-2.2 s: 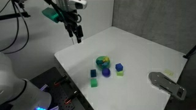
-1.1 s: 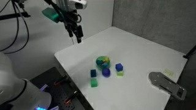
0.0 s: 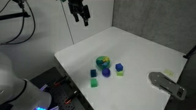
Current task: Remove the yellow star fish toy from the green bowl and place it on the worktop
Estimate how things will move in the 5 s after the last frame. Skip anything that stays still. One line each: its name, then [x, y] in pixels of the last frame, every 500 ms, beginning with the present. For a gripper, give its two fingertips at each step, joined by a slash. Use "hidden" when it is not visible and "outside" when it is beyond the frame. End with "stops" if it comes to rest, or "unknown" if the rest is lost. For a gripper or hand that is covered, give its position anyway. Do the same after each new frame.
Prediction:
gripper: [86, 26]/[78, 22] [94, 32]/[86, 28] [100, 39]/[92, 34] [100, 39]/[92, 35] [104, 43]/[96, 39] [107, 47]/[100, 44] [111, 51]/[104, 47] [111, 55]/[104, 51] [110, 57]/[103, 53] [109, 58]/[102, 54] [109, 60]/[103, 56]

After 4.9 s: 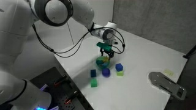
yellow starfish toy: [106, 59] [106, 59] [106, 59] [105, 60] [103, 59] [103, 55] [106, 62] [109, 68] [113, 74] [121, 79] [127, 83]
gripper: [109, 60]/[102, 56] [110, 60]/[103, 57] [108, 60]/[104, 59] [107, 60]/[104, 59] [103, 59]/[101, 58] [104, 55]/[101, 54] [109, 56]/[107, 55] [110, 66]/[108, 64] [113, 75]/[110, 72] [115, 78]/[110, 71] [111, 73]/[105, 66]

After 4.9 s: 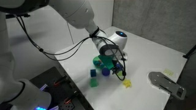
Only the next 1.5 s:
gripper: [113, 74]/[107, 67] [105, 70]/[98, 64] [98, 64]/[92, 58] [95, 51]/[88, 46]

